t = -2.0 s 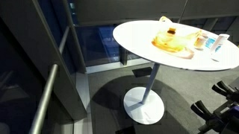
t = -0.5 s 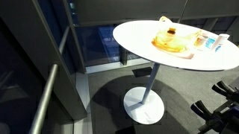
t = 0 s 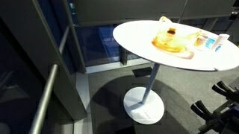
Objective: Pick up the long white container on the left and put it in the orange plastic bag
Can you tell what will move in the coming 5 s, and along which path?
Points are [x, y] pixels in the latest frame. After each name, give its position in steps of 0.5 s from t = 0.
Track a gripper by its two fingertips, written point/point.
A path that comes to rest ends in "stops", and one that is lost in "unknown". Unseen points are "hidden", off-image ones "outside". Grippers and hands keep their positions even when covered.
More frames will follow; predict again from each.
long white container: [219, 44] [219, 44] [219, 44] [219, 44] [219, 44] [219, 44] [219, 44] [218, 44] [217, 38] [218, 22] [209, 9]
gripper: outside/[233, 21] [234, 30]/[226, 33] [232, 33]/[224, 36] [226, 34]/[218, 37] [226, 37]/[216, 39] [228, 38]/[215, 40] [229, 39]/[214, 39] [226, 40]/[216, 40] [225, 35]/[217, 35] [228, 16]/[220, 16] outside

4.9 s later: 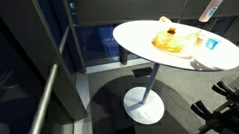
long white container: [211, 9] [195, 13] [187, 22] [179, 30] [175, 31] [171, 32] [168, 33] [167, 35] stops
gripper: [223, 1]/[215, 0] [204, 5]/[197, 5] [194, 18]/[188, 19] [186, 24]/[180, 25] [179, 24]/[173, 24] [174, 25]/[169, 25] [173, 28]/[168, 28] [175, 27]/[167, 27] [179, 24]/[170, 24] [198, 12]/[190, 11] outside

